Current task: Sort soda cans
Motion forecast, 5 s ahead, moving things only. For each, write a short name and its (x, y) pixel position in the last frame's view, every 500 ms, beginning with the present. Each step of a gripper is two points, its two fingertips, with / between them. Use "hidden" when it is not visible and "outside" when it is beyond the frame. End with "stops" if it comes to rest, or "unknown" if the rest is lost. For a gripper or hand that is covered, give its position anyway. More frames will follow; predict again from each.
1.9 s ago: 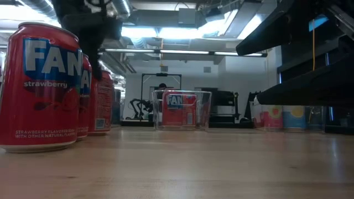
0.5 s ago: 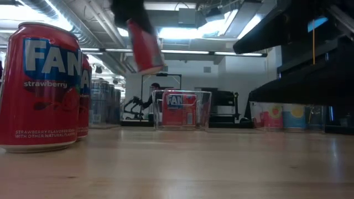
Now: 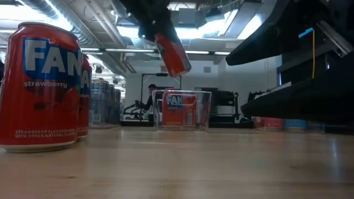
red Fanta strawberry can: (173, 53) (186, 83) (174, 103) (168, 106) (166, 107) (164, 108) stops
clear plastic bin: (181, 111) (181, 111) (181, 111) (175, 111) (174, 111) stops
robot's left gripper: (170, 50)/(178, 45) (185, 76)/(193, 75) (175, 95)/(183, 96) (169, 97)/(177, 99) (166, 97)/(173, 100) (162, 102)/(168, 105) (158, 97)/(167, 102) (150, 72)/(157, 73) (104, 41)/(85, 31) (78, 16)/outside (86, 38)/(25, 27)
robot's right gripper: (237, 108)/(224, 62) (234, 111)/(222, 65) (227, 123)/(214, 78) (227, 123)/(214, 78) (227, 123)/(214, 78) (227, 124)/(214, 78) (227, 124)/(214, 79) (228, 124)/(214, 79) (227, 124)/(214, 79) (226, 124)/(212, 78) (220, 127)/(205, 80)

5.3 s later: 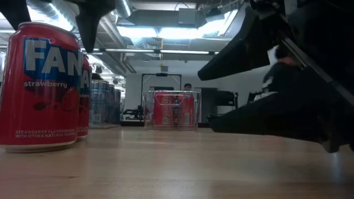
red Fanta strawberry can: (70, 96) (70, 96) (71, 90) (92, 65) (147, 46) (174, 55) (176, 89) (180, 106) (181, 107) stops
robot's left gripper: (93, 58)/(42, 54) (90, 85)/(39, 85) (86, 87)/(47, 87) (107, 54)/(83, 52) (155, 33)/(152, 34) (171, 51)/(176, 51) (174, 86)/(178, 90) (176, 98)/(179, 103) (178, 99)/(182, 106) (179, 96)/(184, 104) (179, 82)/(184, 89)
robot's right gripper: (214, 134)/(200, 83) (211, 131)/(197, 80) (211, 132)/(197, 80) (211, 132)/(197, 81) (211, 133)/(197, 81) (211, 133)/(197, 80) (207, 134)/(193, 81) (202, 137)/(188, 86) stops

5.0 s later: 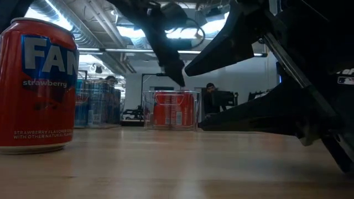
red Fanta strawberry can: (36, 87) (36, 87) (36, 87) (36, 87) (36, 87) (36, 87) (40, 87) (38, 86) (36, 86) (79, 47) (150, 34)
robot's left gripper: (179, 82)/(184, 89) (168, 46)/(167, 46) (150, 18)/(134, 9) outside outside (67, 43)/(0, 8) (81, 60)/(23, 31) (79, 68)/(25, 45) (80, 83)/(28, 70) (106, 50)/(78, 36) (154, 34)/(155, 29)
robot's right gripper: (203, 140)/(188, 88) (203, 139)/(188, 87) (202, 138)/(187, 86) (201, 137)/(186, 85) (197, 133)/(185, 82) (194, 133)/(182, 82) stops

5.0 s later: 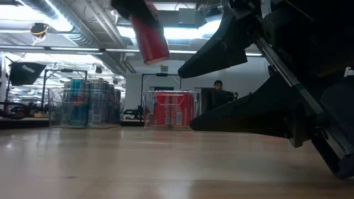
red Fanta strawberry can: (150, 34) (158, 71) (160, 96) (159, 107) stops
robot's left gripper: (154, 34)/(155, 29) (160, 67)/(168, 64) (160, 93)/(168, 92) (159, 106)/(168, 106) (161, 87)/(170, 85) (147, 42)/(149, 36) (117, 40)/(117, 39) (104, 43)/(103, 41) (110, 44)/(109, 43) (110, 48)/(109, 47) (106, 50)/(105, 48)
robot's right gripper: (194, 133)/(181, 82) (194, 133)/(181, 81) (195, 134)/(181, 82) (195, 134)/(181, 82) (195, 134)/(182, 82) (187, 128)/(178, 80) (156, 104)/(148, 80) (190, 69)/(190, 68) (223, 53)/(222, 51) (263, 55)/(262, 53) (280, 53)/(279, 51)

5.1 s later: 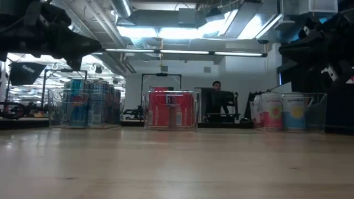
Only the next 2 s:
robot's left gripper: (104, 52)/(102, 50) (97, 59)/(97, 57) stops

